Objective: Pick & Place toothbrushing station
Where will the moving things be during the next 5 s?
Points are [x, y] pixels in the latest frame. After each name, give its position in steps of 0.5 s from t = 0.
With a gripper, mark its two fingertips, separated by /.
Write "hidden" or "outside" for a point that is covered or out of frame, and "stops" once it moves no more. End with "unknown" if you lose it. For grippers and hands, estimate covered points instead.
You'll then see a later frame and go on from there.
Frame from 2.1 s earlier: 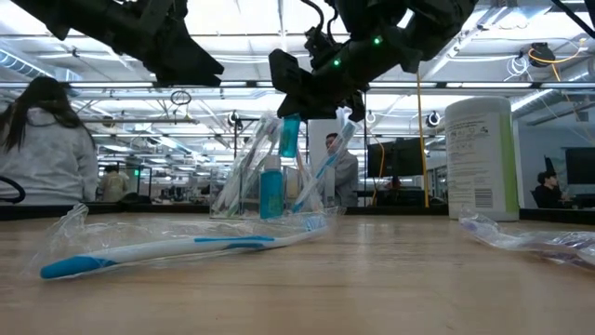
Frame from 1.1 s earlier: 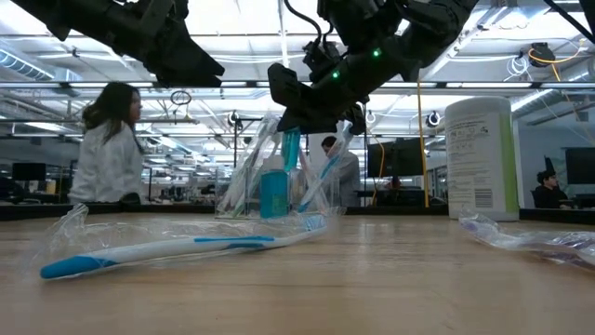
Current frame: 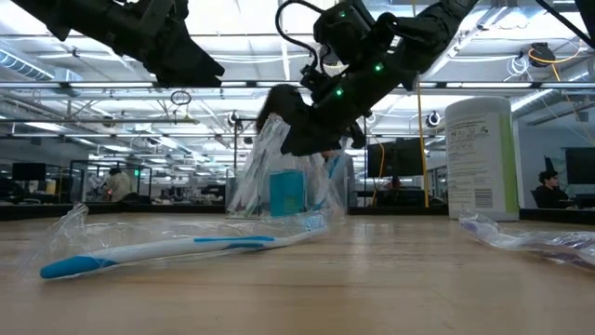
wrapped purple toothbrush: [537, 243] [537, 243] [537, 243] [537, 243] [536, 242] [528, 239] [486, 208] [412, 159] [332, 110] [332, 156] [330, 162]
robot's right gripper: [285, 151]/[295, 154] [281, 135]/[292, 137] [286, 65]/[295, 75] [425, 119]/[430, 138] [491, 218]/[511, 233] [463, 231]/[473, 241] [424, 210]/[425, 213] [308, 43]/[309, 45] [325, 72]/[327, 73] [325, 115]/[327, 116] [328, 132]/[332, 133]

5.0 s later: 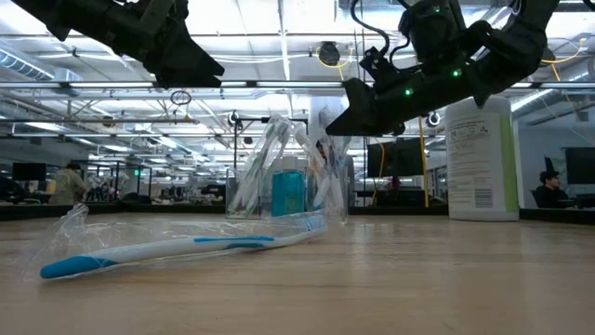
wrapped blue toothbrush: hidden hidden hidden hidden hidden hidden hidden hidden [53, 200] [154, 150] [254, 99]
robot's left gripper: [220, 83]/[223, 72] [217, 88]/[221, 71] [167, 63]/[150, 17] [50, 144]/[62, 99] outside outside [25, 231]/[44, 221] [54, 225]/[60, 221] [123, 186]/[126, 182] [254, 73]/[255, 68] [284, 44]/[284, 40]
robot's right gripper: [328, 132]/[332, 133] [326, 98]/[335, 103] [335, 58]/[343, 67] [336, 45]/[344, 55] [337, 37]/[345, 47] [337, 37]/[345, 47] [337, 37]/[345, 47] [337, 38]/[345, 47] [337, 38]/[345, 47] [337, 38]/[345, 48] [336, 52]/[343, 61]

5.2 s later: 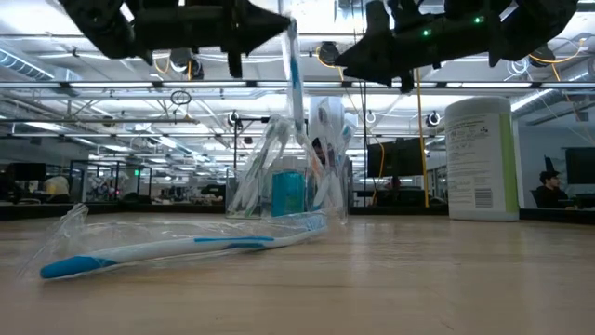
wrapped blue toothbrush: [295, 79] [259, 100] [254, 139] [253, 163] stops
robot's left gripper: [288, 26]/[288, 23] [255, 58]/[256, 56] [264, 88]/[265, 86] [267, 122]/[268, 121] [264, 128]/[267, 126] [256, 111]/[265, 103] [255, 66]/[256, 49] [253, 73]/[255, 54] [250, 84]/[253, 67] stops
robot's right gripper: [335, 62]/[343, 71] [335, 61]/[342, 72] [336, 60]/[342, 71] [336, 60]/[342, 71] [336, 58]/[342, 69] [338, 53]/[337, 66] [335, 41]/[334, 59] [404, 48]/[408, 68] outside outside outside

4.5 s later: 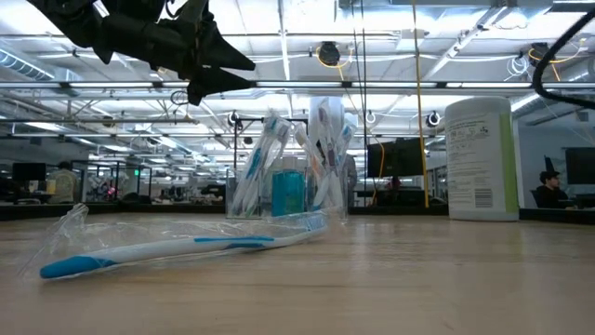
wrapped purple toothbrush: [329, 161] [329, 161] [329, 161] [329, 161] [329, 161] [325, 162] [316, 162] stops
wrapped dark purple toothbrush: hidden hidden hidden [528, 139] [389, 101] [333, 119] [336, 150] [332, 155] [325, 154] stops
robot's left gripper: [250, 84]/[253, 67] [250, 85]/[253, 67] [250, 85]/[253, 67] [250, 83]/[253, 66] [250, 83]/[253, 66] [250, 84]/[253, 66] [249, 87]/[252, 70] [249, 86]/[252, 67] [245, 61]/[239, 32] [249, 117]/[251, 91] [281, 213]/[289, 196]
robot's right gripper: outside outside outside [513, 124]/[514, 125] [339, 21]/[340, 22] [324, 103]/[325, 103] [337, 133]/[339, 133] [332, 131]/[340, 131] [335, 90]/[343, 93] [326, 70]/[334, 73] [321, 53]/[328, 56]

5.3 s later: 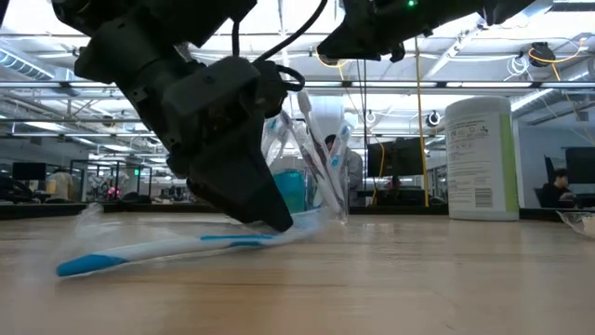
wrapped blue and white toothbrush: [188, 243] [194, 235] [202, 211] [219, 121] [242, 76] [253, 107] [252, 145] [253, 162] stops
robot's left gripper: [272, 233]/[281, 225] [263, 238]/[269, 235] [269, 215]/[269, 215] [258, 80]/[259, 80] [268, 51]/[268, 51] [250, 73]/[250, 73] [263, 114]/[263, 114] [260, 145]/[261, 145] [260, 154]/[261, 153] [262, 149]/[264, 148] [255, 146]/[267, 142]
robot's right gripper: [320, 51]/[328, 55] [320, 51]/[328, 55] [320, 52]/[328, 56] [322, 61]/[330, 65] [328, 75]/[335, 78] [330, 73]/[337, 76] [326, 63]/[333, 67] [327, 63]/[333, 67] [324, 69]/[328, 75] [325, 63]/[330, 74] [348, 40]/[348, 63]

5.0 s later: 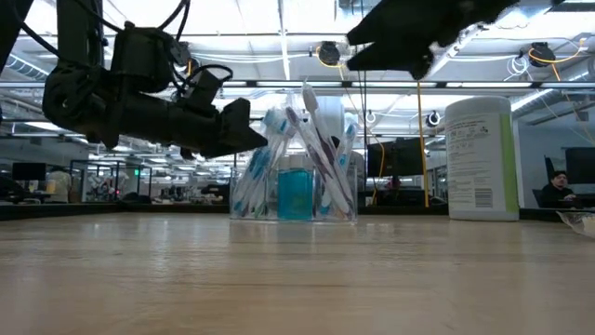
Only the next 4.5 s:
wrapped orange toothbrush: [584, 224] [584, 224] [584, 224] [584, 224] [580, 223] [554, 205] [447, 129] [344, 75] [346, 117] [347, 151]
robot's left gripper: [255, 146]/[267, 142] [243, 104]/[257, 99] [239, 121]/[253, 120] [238, 125]/[252, 124] [238, 127]/[252, 126] stops
robot's right gripper: [348, 40]/[348, 63] [499, 154]/[504, 170] outside outside outside [592, 213]/[592, 214] [381, 75]/[381, 76] [333, 43]/[333, 43] [347, 107]/[348, 107] [345, 130]/[345, 130]

